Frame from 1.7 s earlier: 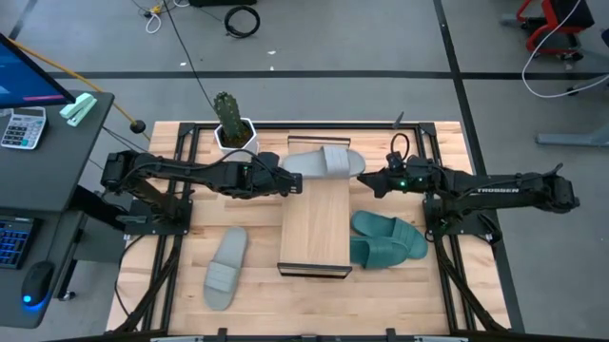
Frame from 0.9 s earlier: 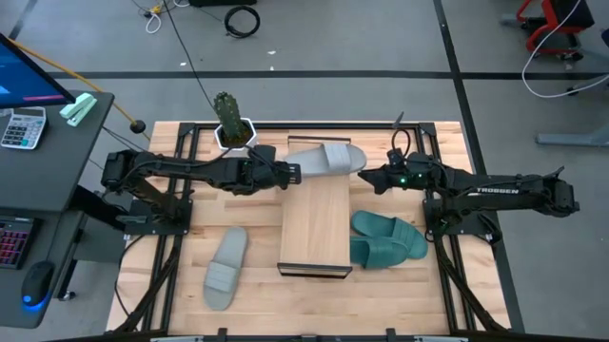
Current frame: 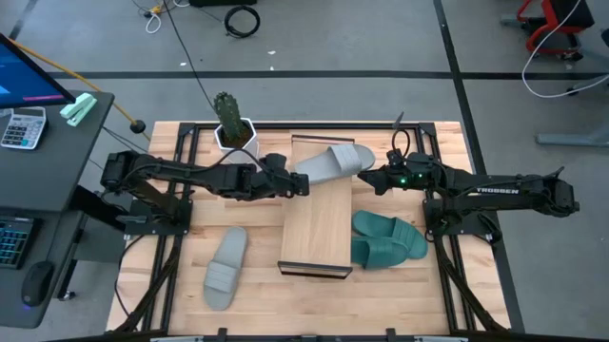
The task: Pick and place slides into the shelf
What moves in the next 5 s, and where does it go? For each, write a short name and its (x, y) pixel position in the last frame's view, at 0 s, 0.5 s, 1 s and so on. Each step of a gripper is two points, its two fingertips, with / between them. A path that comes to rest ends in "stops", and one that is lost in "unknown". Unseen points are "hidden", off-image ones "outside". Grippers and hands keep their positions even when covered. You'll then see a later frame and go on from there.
robot's left gripper: (301, 179)/(306, 180) (305, 187)/(309, 187) (315, 195)/(319, 195) (313, 183)/(316, 183) (311, 174)/(313, 174) (306, 170)/(310, 170) (308, 174)/(312, 174) (300, 171)/(306, 172) (269, 202)/(275, 203) (247, 230)/(255, 234) (232, 253)/(238, 260)
robot's right gripper: (357, 175)/(360, 173) (357, 175)/(360, 173) (357, 176)/(359, 174) (357, 178)/(359, 176) (356, 179)/(359, 177) (356, 183)/(358, 180) (356, 184)/(358, 182) (359, 186)/(359, 183) (384, 208)/(384, 204) (392, 215)/(394, 211) (393, 224)/(395, 220)

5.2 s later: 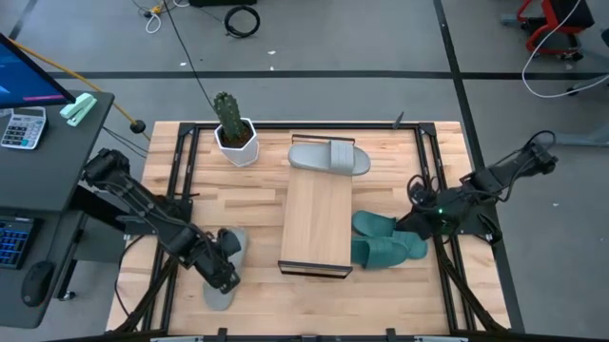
robot's left gripper: (228, 264)/(233, 272) (232, 250)/(236, 257) (237, 232)/(238, 241) (242, 222)/(241, 235) (245, 223)/(243, 235) (244, 226)/(241, 237) (243, 234)/(240, 243) (242, 235)/(241, 238) (227, 238)/(227, 239) (236, 231)/(236, 231) (233, 222)/(233, 222)
robot's right gripper: (394, 231)/(396, 227) (394, 246)/(395, 241) (394, 258)/(396, 253) (391, 262)/(392, 257) (388, 265)/(390, 260) stops

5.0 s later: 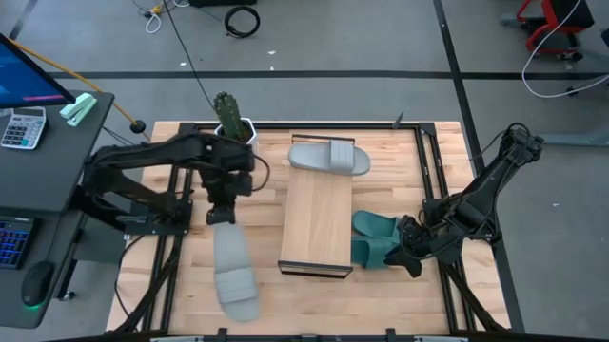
gray slide sandal: (234, 270) (267, 258) (294, 229) (316, 211) (334, 200) (339, 188) (337, 187) (336, 188) (331, 177) stops
robot's left gripper: (233, 222)/(233, 222) (245, 211)/(245, 212) (259, 200)/(259, 201) (270, 192)/(270, 192) (292, 192)/(293, 192) (297, 178)/(297, 178) (298, 177)/(298, 177) (299, 181)/(299, 181) (290, 168)/(291, 168) stops

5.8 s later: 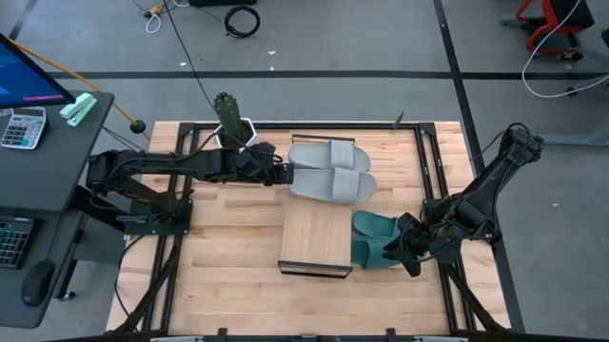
robot's left gripper: (292, 176)/(292, 176) (286, 173)/(287, 173) (286, 173)/(287, 173) (286, 174)/(287, 174) (286, 174)/(287, 174) (286, 173)/(288, 173) (285, 173)/(290, 173) (284, 172)/(291, 172) (285, 171)/(292, 171) (277, 171)/(284, 171) (300, 165)/(303, 167)

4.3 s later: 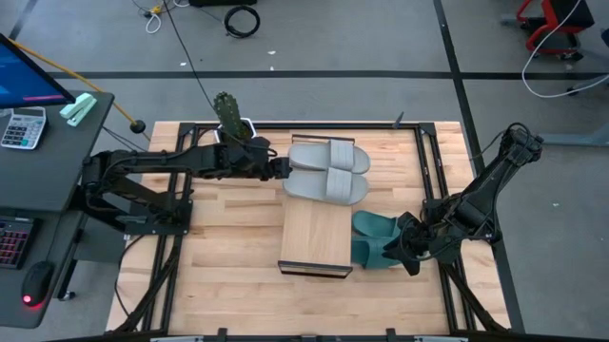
teal slide sandal: (370, 252) (370, 252) (370, 252) (370, 252) (370, 252) (370, 252) (370, 252) (370, 252) (369, 253) (380, 246) (394, 239)
robot's left gripper: (285, 169)/(292, 169) (288, 165)/(294, 166) (285, 167)/(284, 170) (275, 183)/(274, 185) (254, 184)/(253, 186) (254, 183)/(253, 184) (254, 179)/(253, 180) stops
robot's right gripper: (382, 256)/(384, 250) (382, 256)/(384, 249) (382, 256)/(384, 250) (379, 240)/(382, 235) (396, 234)/(400, 229) (398, 243)/(401, 237) (399, 247)/(401, 240) (400, 248)/(401, 241) (393, 250)/(395, 245) (393, 253)/(394, 251) (412, 250)/(413, 248)

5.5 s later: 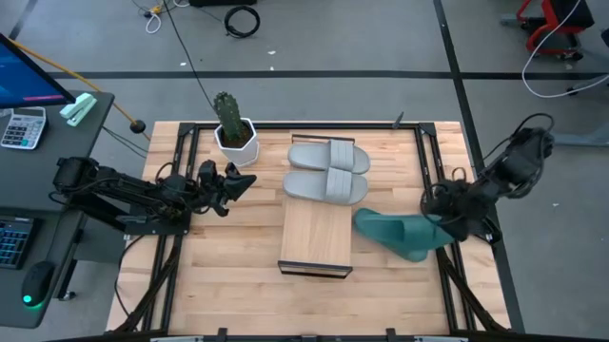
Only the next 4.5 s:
teal slide sandal: (407, 231) (403, 237) (399, 235) (390, 225) (379, 217) (373, 211) (363, 199) (346, 180) (327, 160) (308, 141)
robot's left gripper: (256, 177)/(256, 178) (256, 178)/(256, 179) (256, 178)/(256, 179) (257, 178)/(256, 179) (257, 178)/(256, 179) (256, 176)/(255, 178) (256, 171)/(254, 174) (260, 166)/(259, 171) (259, 163)/(256, 173) (254, 134)/(255, 152)
robot's right gripper: (439, 227)/(440, 224) (438, 230)/(438, 227) (436, 230)/(436, 227) (429, 223)/(429, 220) (416, 210)/(416, 207) (411, 206)/(411, 203) (402, 199)/(402, 196) (381, 180)/(382, 177) (365, 171)/(365, 167) (352, 149)/(352, 146)

